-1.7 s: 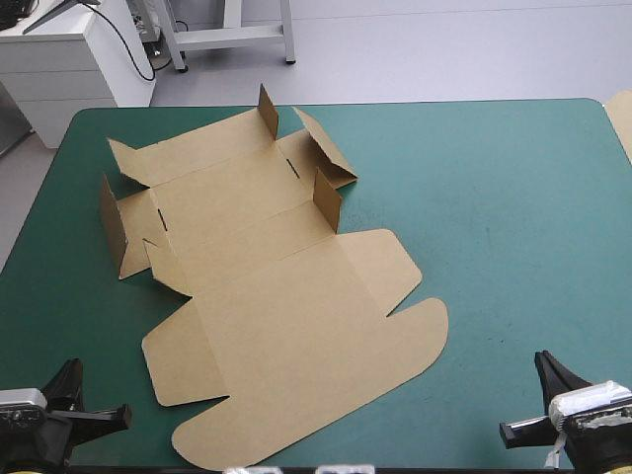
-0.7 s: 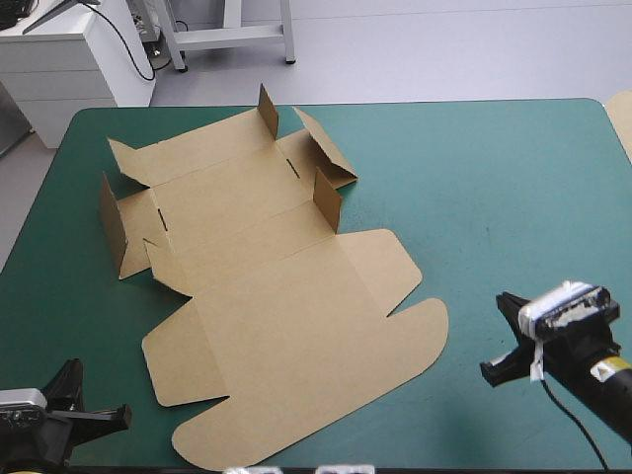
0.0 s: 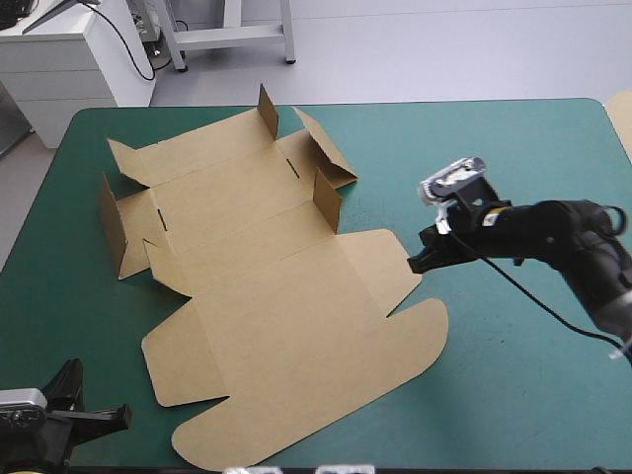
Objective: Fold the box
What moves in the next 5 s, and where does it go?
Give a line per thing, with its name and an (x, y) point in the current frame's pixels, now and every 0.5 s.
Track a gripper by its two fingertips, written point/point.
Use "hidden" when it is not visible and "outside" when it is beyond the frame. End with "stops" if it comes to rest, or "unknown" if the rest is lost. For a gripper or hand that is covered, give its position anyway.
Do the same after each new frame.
brown cardboard box: (274, 278) (274, 278) (274, 278) (274, 278) (276, 279) (301, 290) (315, 298) (330, 306) (344, 311) stops
right gripper: (420, 236)/(426, 231) (361, 211)/(376, 205) (331, 207)/(350, 201) (325, 210)/(341, 205) (326, 205)/(333, 201) (332, 205)/(337, 201) (339, 207)/(342, 202) (346, 209)/(347, 204) (347, 213)/(348, 207) (344, 216)/(344, 208) (344, 210)/(348, 198)

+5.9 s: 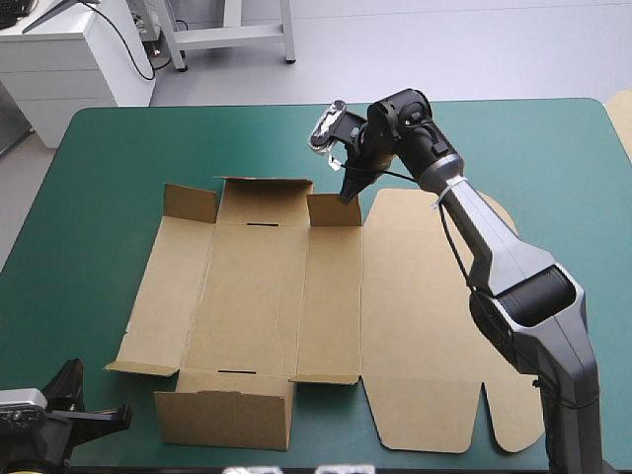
left gripper: (72, 359)/(79, 359) (61, 340)/(69, 340) (38, 314)/(45, 315) (43, 308)/(48, 311) (95, 298)/(96, 303) (136, 288)/(123, 300) (160, 284)/(121, 307) (189, 289)/(140, 314) (189, 288)/(158, 301) (193, 305)/(169, 312) (194, 310)/(169, 318)
right gripper: (344, 200)/(354, 181) (392, 175)/(406, 163) (456, 216)/(474, 203) (485, 275)/(509, 260) (509, 326)/(527, 314) (524, 362)/(537, 352) (523, 366)/(533, 357) stops

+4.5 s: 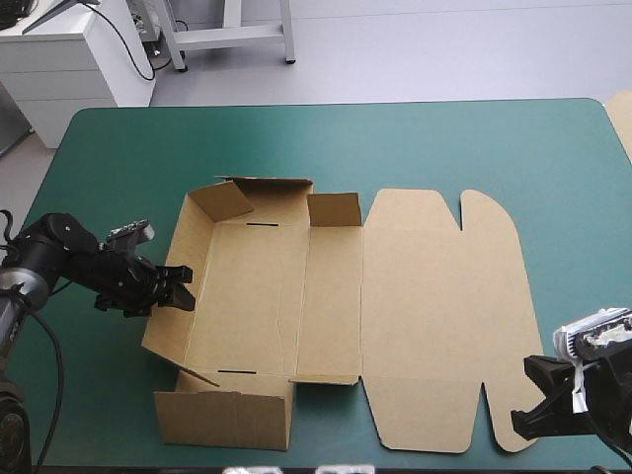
brown cardboard box: (346, 312) (345, 312) (346, 312) (332, 312) (337, 303) (339, 296) (345, 302) (346, 311) stops
left gripper: (194, 306)/(170, 313) (195, 310)/(169, 318) (178, 320)/(168, 322) (163, 311)/(157, 312) (184, 247)/(180, 244) (224, 194)/(221, 189) (259, 190)/(257, 184) (279, 194)/(278, 188) stops
right gripper: (524, 364)/(531, 356) (524, 364)/(531, 356) (524, 364)/(531, 356) (524, 364)/(531, 356) (524, 364)/(531, 356) (525, 364)/(532, 356) (528, 358)/(535, 350) (531, 335)/(537, 327) (496, 204)/(501, 198) (471, 123)/(472, 118) (453, 125)/(454, 119)

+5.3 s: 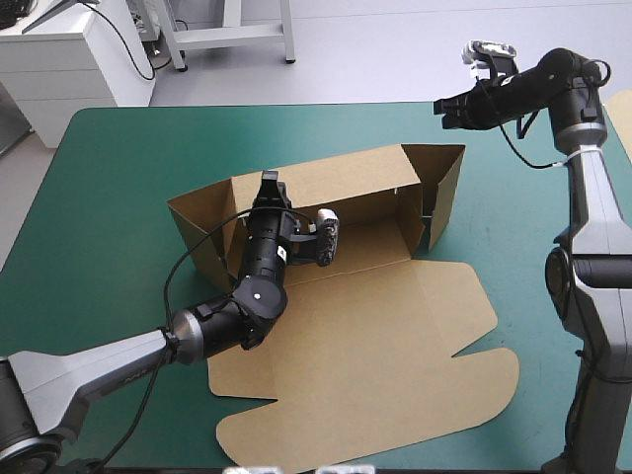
brown cardboard box: (345, 309) (344, 310) (343, 310) (343, 310) (342, 310) (342, 310) (341, 310) (342, 311) (341, 297) (337, 292) (351, 300)
left gripper: (280, 193)/(279, 187) (280, 193)/(279, 187) (280, 193)/(279, 187) (280, 193)/(279, 187) (280, 193)/(279, 187) (279, 193)/(279, 187) (279, 193)/(278, 187) (276, 200)/(275, 185) (275, 218)/(274, 182) (276, 239)/(274, 200) (214, 227)/(212, 202)
right gripper: (442, 125)/(443, 119) (441, 169)/(441, 163) (434, 203)/(434, 197) (425, 219)/(425, 213) (417, 226)/(420, 219) (408, 224)/(417, 215) (398, 223)/(415, 212) (395, 220)/(409, 212) (391, 201)/(399, 196) (386, 193)/(393, 189) (403, 199)/(409, 196)

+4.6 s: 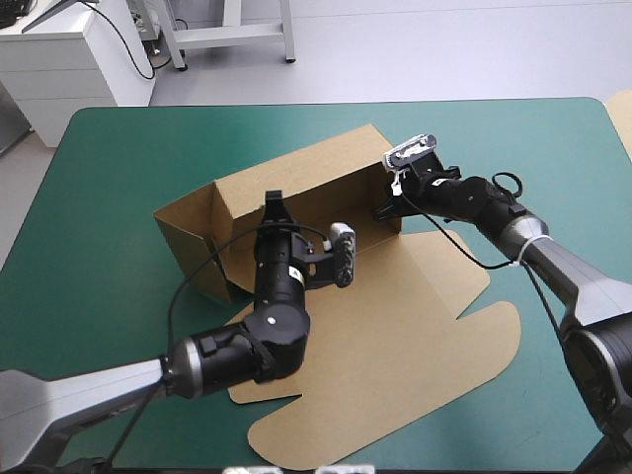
brown cardboard box: (336, 291) (354, 302) (372, 313) (381, 322) (381, 323) (380, 318) (378, 312) (378, 312) (378, 312) (390, 315) (399, 294)
left gripper: (276, 243)/(274, 204) (200, 223)/(198, 202) (124, 203)/(123, 200) (97, 201)/(97, 206) (105, 208)/(105, 213) (106, 209)/(106, 214) (107, 210)/(107, 215) (107, 211)/(107, 216) (108, 211)/(108, 216) (108, 211)/(108, 216) (123, 205)/(123, 210)
right gripper: (385, 193)/(392, 189) (407, 201)/(414, 197) (428, 209)/(435, 206) (448, 224)/(455, 222) (451, 225)/(458, 223) (433, 205)/(450, 201) (410, 180)/(444, 172) (408, 199)/(445, 191) (418, 206)/(441, 201) (432, 201)/(440, 198) (466, 179)/(473, 175)

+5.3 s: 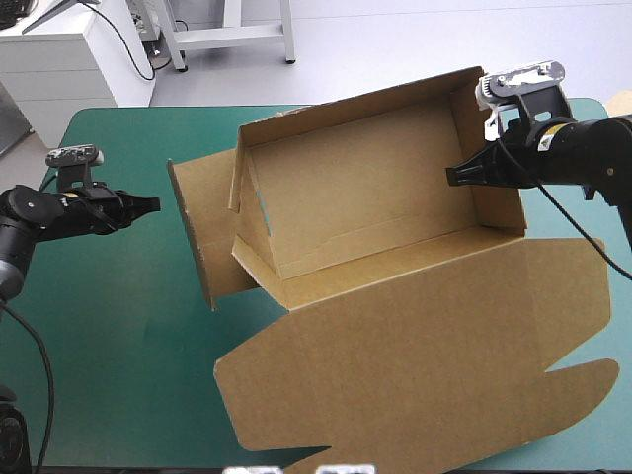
brown cardboard box: (404, 283) (391, 267) (403, 255) (412, 256) (415, 262) (419, 272) (424, 270) (429, 262) (429, 262) (389, 289) (366, 304)
left gripper: (130, 201)/(130, 207) (215, 205)/(215, 211) (256, 198)/(256, 205) (275, 195)/(275, 202) (289, 186)/(289, 194) (291, 176)/(291, 184) (306, 176)/(298, 189) (312, 173)/(297, 188) (301, 180)/(290, 188) (281, 198)/(271, 201) (271, 207)/(260, 207)
right gripper: (483, 168)/(491, 164) (460, 152)/(467, 148) (464, 144)/(472, 140) (469, 148)/(477, 144) (470, 152)/(478, 148) (463, 155)/(471, 151) (460, 146)/(468, 142) (467, 136)/(475, 132) (471, 138)/(479, 135) (453, 180)/(461, 178) (443, 203)/(451, 202)

